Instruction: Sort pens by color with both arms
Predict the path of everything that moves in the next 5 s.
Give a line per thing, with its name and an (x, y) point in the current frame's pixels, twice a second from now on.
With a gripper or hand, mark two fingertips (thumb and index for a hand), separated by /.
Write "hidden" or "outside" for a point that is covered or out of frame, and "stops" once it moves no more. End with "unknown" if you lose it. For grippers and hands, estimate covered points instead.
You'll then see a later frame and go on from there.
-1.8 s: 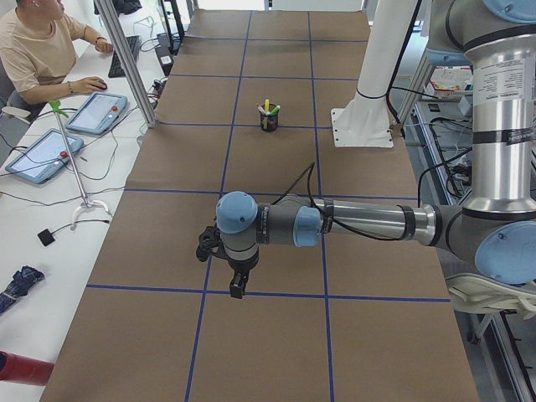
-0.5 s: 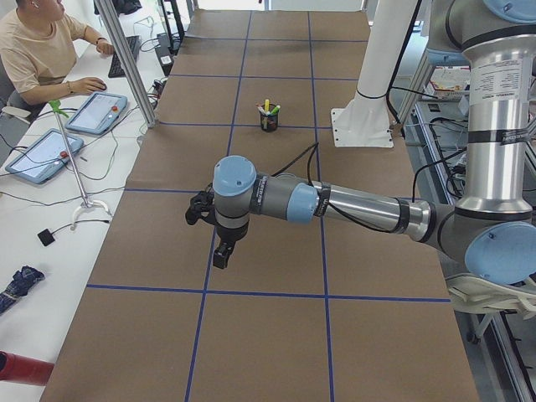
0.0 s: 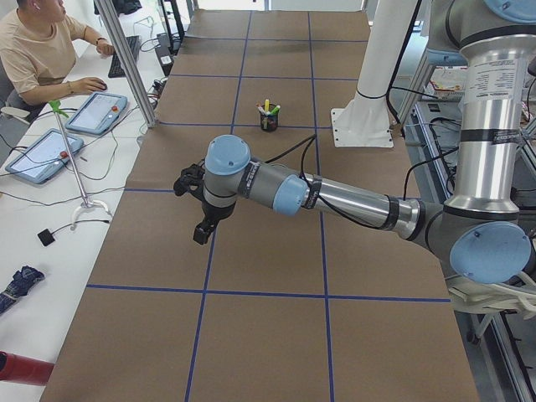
hand on the left: (98, 81)/(106, 85) (98, 81)/(106, 85) (98, 81)/(106, 85) (98, 81)/(106, 85) (98, 81)/(106, 85) (96, 80)/(104, 83) (91, 78)/(99, 78) (88, 76)/(95, 76) (86, 74)/(94, 75) (78, 68)/(85, 69) (47, 44)/(47, 44)
hand on the right: (106, 54)/(114, 53) (106, 54)/(114, 53) (106, 54)/(114, 53) (106, 54)/(114, 53) (106, 54)/(114, 53) (105, 54)/(112, 54) (101, 56)/(108, 57) (95, 58)/(100, 60) (73, 68)/(75, 72) (56, 77)/(55, 82) (56, 77)/(54, 82)
robot's left gripper: (204, 239)/(222, 216) (200, 213)/(221, 193) (200, 182)/(219, 164) (210, 153)/(227, 137) (226, 129)/(241, 116) (232, 114)/(243, 102) (248, 113)/(257, 102) (261, 111)/(266, 103) (263, 113)/(268, 106) (265, 116)/(269, 110) (268, 117)/(272, 111)
robot's right gripper: (253, 2)/outside (249, 4)/outside (249, 9)/(244, 2) stops

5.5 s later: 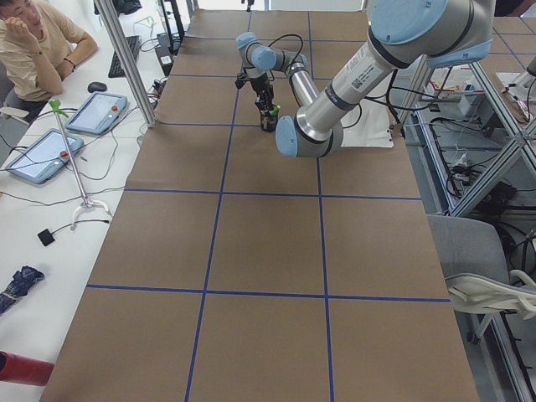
blue marker: (267, 118) (268, 116) (268, 113) (268, 109) (266, 100) (264, 91) (255, 87) (240, 87) (224, 86) (214, 90) (210, 99)
robot's left gripper: (269, 116)/(272, 111) (269, 116)/(272, 111) (270, 113)/(272, 110) (271, 106)/(273, 104) (271, 97)/(273, 95) (270, 86)/(272, 84) (257, 77)/(258, 74) (235, 74)/(235, 71) (226, 79)/(226, 76) (222, 89)/(222, 86) (218, 98)/(218, 96)

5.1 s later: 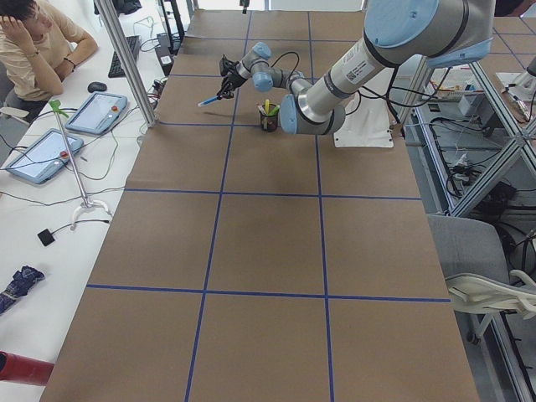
hand on the left: (17, 23)/(3, 18) (23, 23)/(11, 19) (29, 23)/(19, 21) (32, 22)/(23, 22) stops
robot's left gripper: (218, 99)/(218, 96) (219, 100)/(219, 97) (224, 97)/(224, 95) (226, 99)/(225, 92) (228, 90)/(228, 77) (231, 81)/(232, 68) (230, 89)/(235, 77) (221, 114)/(232, 102) (209, 146)/(224, 133) (203, 185)/(220, 170) (204, 197)/(222, 181)
robot's right gripper: (244, 14)/(241, 7) (244, 15)/(241, 8) (244, 16)/(240, 9) (243, 17)/(240, 9) (239, 15)/(237, 8) (234, 17)/(232, 10) (230, 24)/(231, 19) (233, 37)/(235, 31) (234, 58)/(235, 49) (238, 83)/(238, 71) (246, 99)/(245, 86)

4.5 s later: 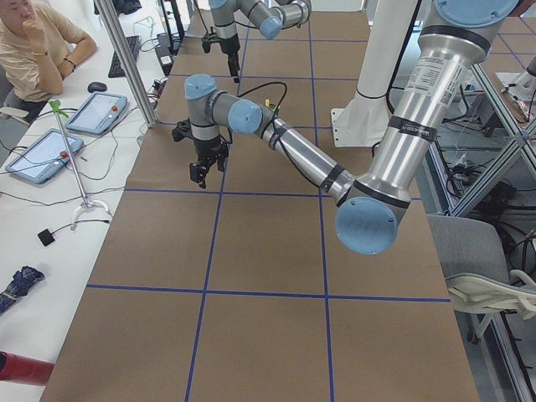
white marker with red cap: hidden hidden hidden hidden hidden hidden hidden hidden (260, 93) (246, 86) (234, 80)
hand on the left: (34, 22)/(24, 23) (35, 22)/(25, 23) (35, 23)/(25, 23) (35, 22)/(25, 23) (35, 22)/(25, 23) (36, 22)/(26, 23) (38, 23)/(29, 24) (41, 24)/(33, 24) (44, 25)/(36, 25) (49, 31)/(49, 33) (53, 35)/(60, 37)
robot's left gripper: (203, 187)/(221, 172) (204, 196)/(222, 181) (202, 192)/(221, 177) (203, 188)/(221, 172) (203, 186)/(220, 171) (202, 184)/(220, 169) (201, 183)/(219, 168) (200, 182)/(218, 167) (200, 181)/(218, 166) (200, 179)/(218, 164) (196, 176)/(215, 162)
robot's right gripper: (238, 84)/(238, 72) (247, 100)/(246, 87) (255, 105)/(253, 95) (257, 108)/(255, 102) (259, 110)/(258, 105) (261, 109)/(259, 105) (261, 108)/(260, 107) (262, 107)/(261, 105) (260, 92)/(259, 90) (242, 75)/(242, 73) (225, 67)/(226, 65)

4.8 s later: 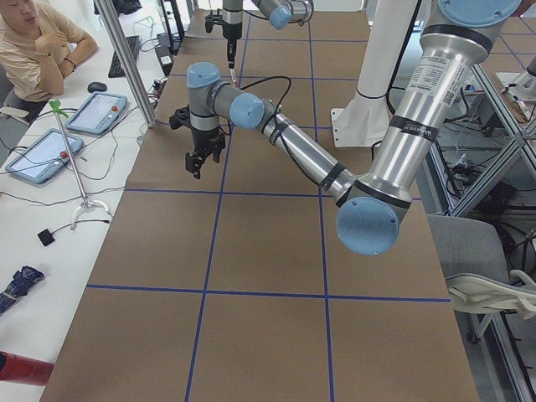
hand on the left: (53, 36)/(59, 39) (52, 33)/(60, 35) (52, 29)/(60, 32) (49, 26)/(51, 29) (46, 24)/(42, 26) (45, 38)/(48, 39) (39, 73)/(44, 76) (32, 109)/(38, 113) (32, 112)/(38, 116) (32, 116)/(38, 120) (30, 121)/(34, 127)
hand on the right: (55, 76)/(53, 81) (55, 76)/(53, 81) (55, 76)/(53, 81) (55, 76)/(53, 81) (55, 76)/(53, 81) (54, 69)/(51, 74) (58, 66)/(60, 69) (63, 65)/(70, 67) (61, 71)/(68, 73) (60, 77)/(65, 79) (60, 77)/(66, 80)
robot's left gripper: (198, 177)/(216, 163) (195, 177)/(214, 163) (189, 187)/(207, 172) (183, 193)/(201, 178) (182, 192)/(200, 177) (182, 190)/(200, 175) (182, 190)/(200, 175) (182, 189)/(200, 174) (185, 179)/(199, 162) (195, 159)/(207, 142) (206, 145)/(216, 128)
robot's right gripper: (232, 69)/(232, 67) (218, 72)/(219, 70) (211, 86)/(212, 84) (208, 92)/(209, 90) (214, 101)/(215, 98) (214, 102)/(215, 99) (213, 104)/(216, 97) (211, 105)/(216, 92) (203, 94)/(207, 82) (201, 71)/(202, 59) (213, 48)/(211, 38)

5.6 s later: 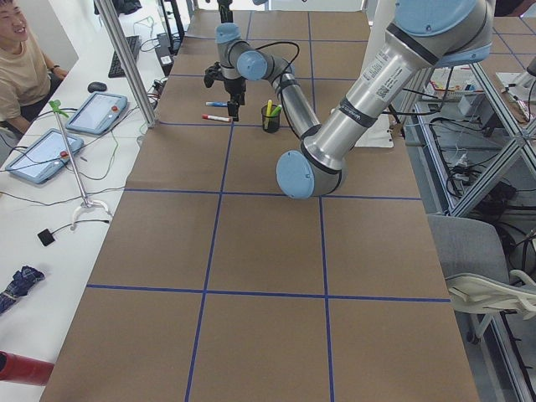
hand on the left: (28, 128)/(28, 137) (29, 106)/(33, 113) (32, 86)/(38, 91) (45, 86)/(51, 90) (56, 86)/(62, 89) stops
robot's left gripper: (238, 121)/(243, 106) (260, 113)/(263, 99) (268, 104)/(270, 92) (271, 101)/(269, 91) (272, 105)/(271, 95) (275, 106)/(275, 98) (276, 107)/(276, 103) (277, 109)/(278, 104) (279, 109)/(279, 105) (279, 110)/(280, 108) (281, 105)/(281, 103)

